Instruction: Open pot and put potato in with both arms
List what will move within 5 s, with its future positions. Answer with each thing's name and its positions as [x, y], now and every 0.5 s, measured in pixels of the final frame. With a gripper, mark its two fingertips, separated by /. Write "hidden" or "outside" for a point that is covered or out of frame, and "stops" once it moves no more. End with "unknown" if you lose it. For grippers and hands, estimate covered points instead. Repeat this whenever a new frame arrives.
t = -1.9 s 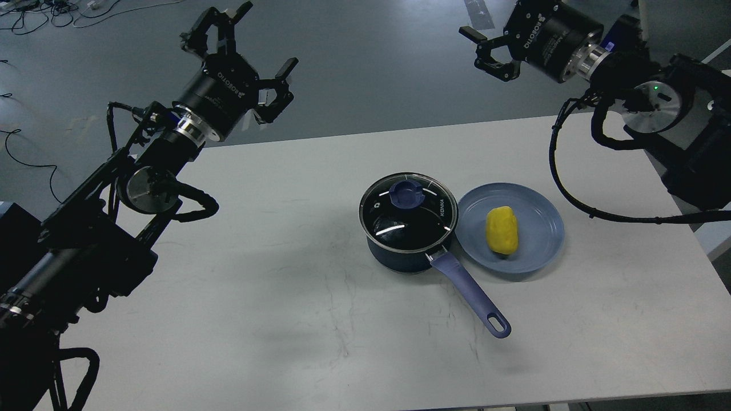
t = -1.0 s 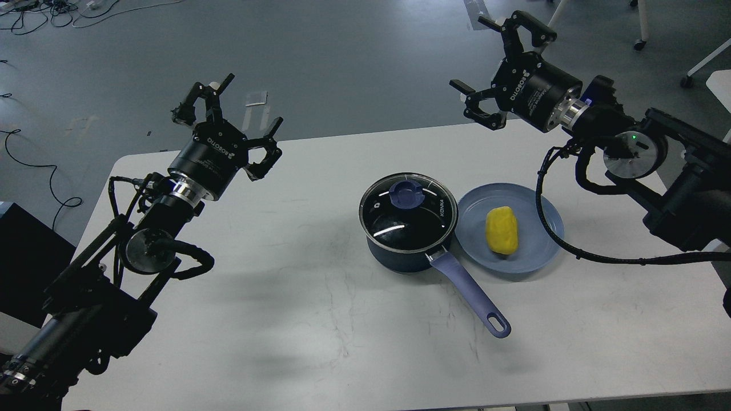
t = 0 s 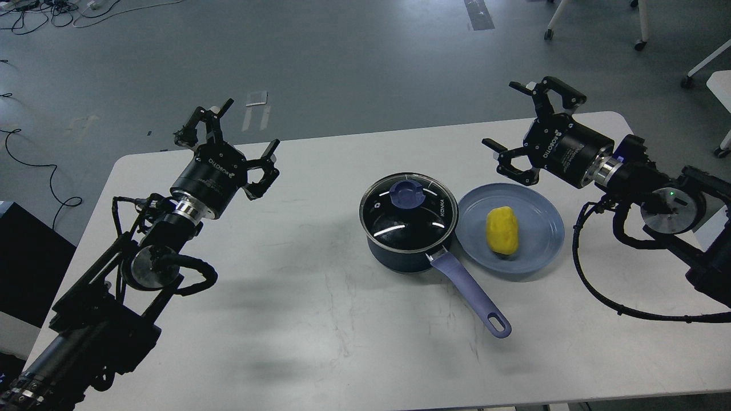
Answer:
glass lid with blue knob: [408, 212] [408, 212] [410, 212] [408, 212] [408, 212] [409, 212] [409, 212] [409, 212] [409, 212] [404, 209] [370, 185]
robot's left gripper: [229, 99]/[273, 135] [287, 41]/[291, 78] [430, 182]/[398, 146] [459, 209]/[431, 169] [441, 206]/[412, 171] [440, 209]/[411, 176] [437, 202]/[407, 170] [433, 212]/[404, 180] [429, 215]/[402, 185] [427, 207]/[417, 195] [425, 206]/[415, 194]
robot's right gripper: [509, 84]/[483, 136] [553, 57]/[520, 110] [607, 53]/[571, 106] [620, 53]/[582, 105] [627, 50]/[588, 102] [629, 52]/[591, 104] [632, 54]/[594, 106] [631, 55]/[593, 107] [633, 61]/[596, 111] [633, 66]/[596, 116] [633, 69]/[596, 119]

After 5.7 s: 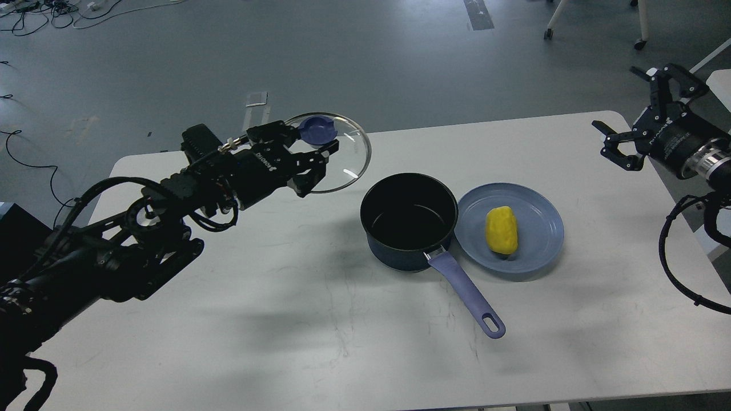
glass lid with blue knob: [324, 153] [290, 193] [274, 237] [265, 252] stops
yellow potato: [501, 229] [501, 229] [501, 229] [501, 229] [501, 229] [501, 229] [501, 229] [501, 230] [500, 231] [501, 224] [485, 188]
robot's left gripper: [348, 142]/[337, 131] [282, 219]/[269, 210] [286, 252]/[253, 237] [268, 207]/[236, 205] [216, 63]/[201, 89] [204, 54]/[219, 98] [194, 68]/[210, 110] [190, 75]/[207, 115] stops
robot's right gripper: [630, 69]/[594, 118] [621, 77]/[587, 127] [622, 81]/[589, 130] [622, 76]/[587, 126] [570, 74]/[568, 117] [516, 208]/[545, 204] [506, 233]/[537, 229] [501, 232]/[532, 223] [485, 236]/[515, 224] [480, 244]/[490, 238] [494, 181]/[502, 176]

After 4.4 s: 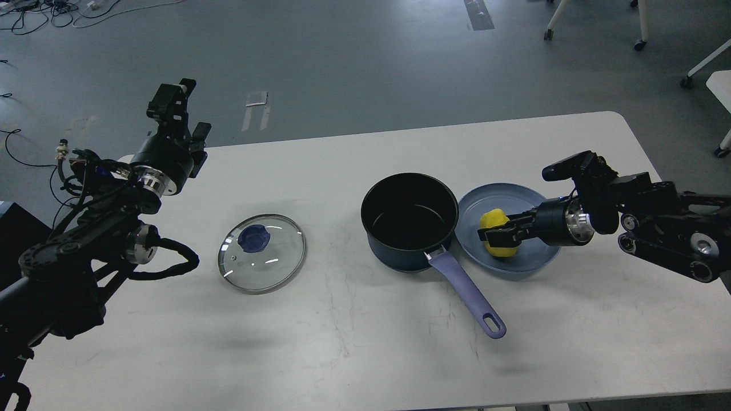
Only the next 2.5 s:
yellow potato: [498, 233] [508, 201] [429, 155] [425, 210] [392, 227] [401, 238]
robot's left gripper: [191, 80]/[207, 120] [189, 80]/[205, 120] [183, 75]/[201, 116] [189, 70]/[214, 114] [215, 80]/[254, 121] [220, 103]/[259, 141]
robot's right gripper: [480, 239]/[497, 230] [494, 213]/[503, 208] [420, 160]/[428, 154] [406, 195]/[437, 176] [410, 58]/[423, 100] [460, 58]/[440, 109]

